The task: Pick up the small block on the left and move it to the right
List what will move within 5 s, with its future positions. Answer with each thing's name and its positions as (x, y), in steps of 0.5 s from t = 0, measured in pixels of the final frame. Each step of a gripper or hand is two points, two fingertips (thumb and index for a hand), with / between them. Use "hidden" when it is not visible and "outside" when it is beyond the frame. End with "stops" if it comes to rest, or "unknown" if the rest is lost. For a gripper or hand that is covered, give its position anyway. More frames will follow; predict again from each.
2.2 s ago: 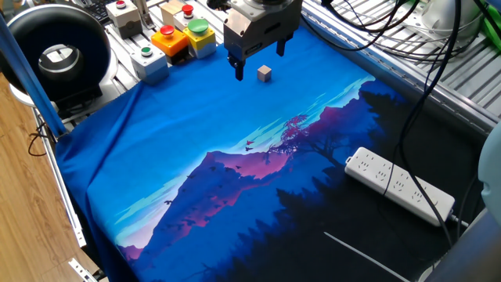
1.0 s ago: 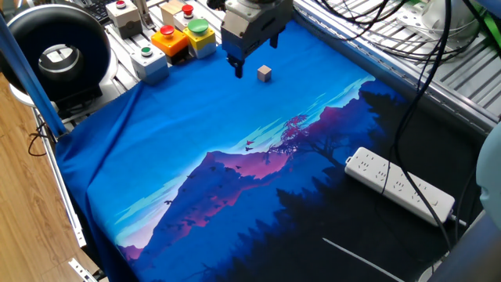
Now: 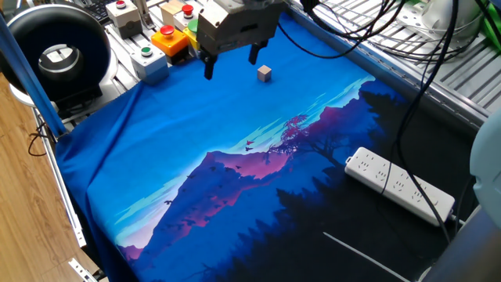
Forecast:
gripper: (214, 77)/(248, 66) (226, 71)/(249, 59) (248, 56)/(250, 54) (247, 54)/(250, 52) (220, 72)/(257, 52) (221, 72)/(251, 56) (230, 69)/(260, 52) (252, 56)/(254, 54) (238, 72)/(266, 52) (235, 75)/(265, 54) (242, 72)/(269, 51)

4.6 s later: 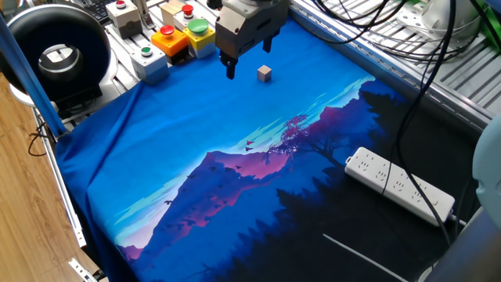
human hand: outside outside outside outside outside (200, 11)/(193, 6) (205, 17)/(189, 13) (207, 23)/(188, 15) (208, 22)/(188, 15) outside outside
gripper: (236, 74)/(263, 55) (243, 71)/(271, 50) (262, 57)/(264, 55) (250, 50)/(252, 47) (228, 36)/(229, 33) (220, 24)/(221, 21) (227, 19)/(227, 16) (230, 20)/(231, 17) (231, 20)/(232, 18) (233, 37)/(234, 35) (230, 59)/(232, 58)

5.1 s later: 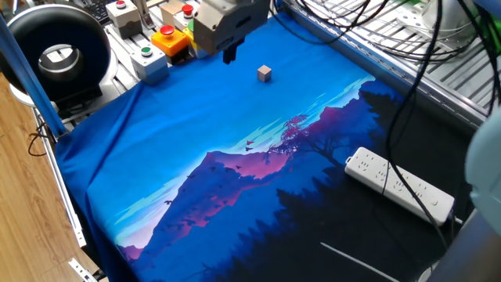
gripper: (229, 63)/(232, 62) (228, 66)/(230, 64) (241, 62)/(244, 60) (242, 61)/(245, 59) (238, 62)/(240, 60) (234, 65)/(237, 64) (235, 65)/(238, 64) (241, 67)/(244, 66) (243, 56)/(245, 55) (257, 39)/(259, 38) (260, 39)/(262, 38)

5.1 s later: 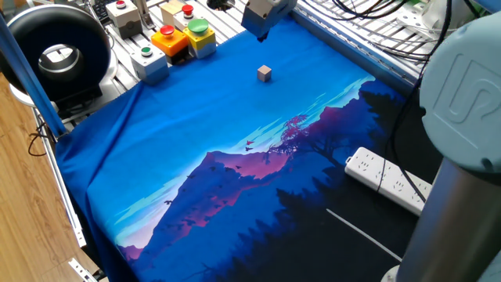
gripper: (254, 43)/(264, 34) (253, 43)/(262, 34) (256, 40)/(265, 30) (259, 41)/(267, 30) (265, 51)/(272, 43) (278, 54)/(283, 49) (271, 51)/(276, 46) (263, 49)/(267, 44) (260, 52)/(264, 47) (258, 57)/(264, 50) (255, 60)/(263, 50)

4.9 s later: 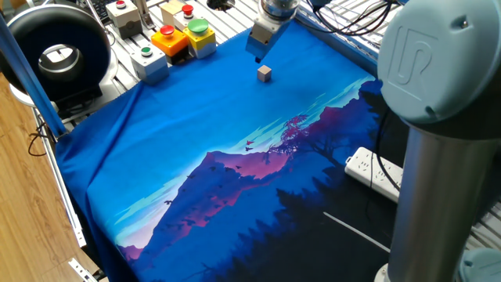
gripper: (256, 59)/(263, 50) (255, 61)/(262, 51) (254, 63)/(261, 54) (253, 65)/(260, 56) (253, 68)/(260, 59) (254, 71)/(261, 62) (254, 73)/(261, 64) (255, 73)/(261, 66) (259, 71)/(262, 66) (260, 70)/(262, 68) (263, 69)/(265, 67)

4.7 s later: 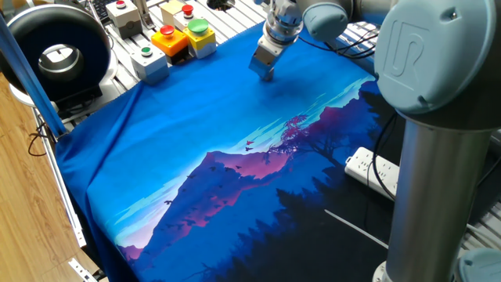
small wooden block: (267, 74) (271, 71) (276, 68) (280, 66) (276, 67) (263, 72) (244, 81) (221, 93) (204, 109) (198, 117) (194, 124)
gripper: (261, 69)/(262, 68) (265, 68)/(267, 67) (273, 64)/(274, 63) (275, 63)/(276, 62) (270, 65)/(272, 64) (258, 72)/(260, 70) (238, 80)/(240, 79) (219, 92)/(222, 91) (206, 106)/(208, 105) (198, 117)/(200, 116) (194, 123)/(196, 122)

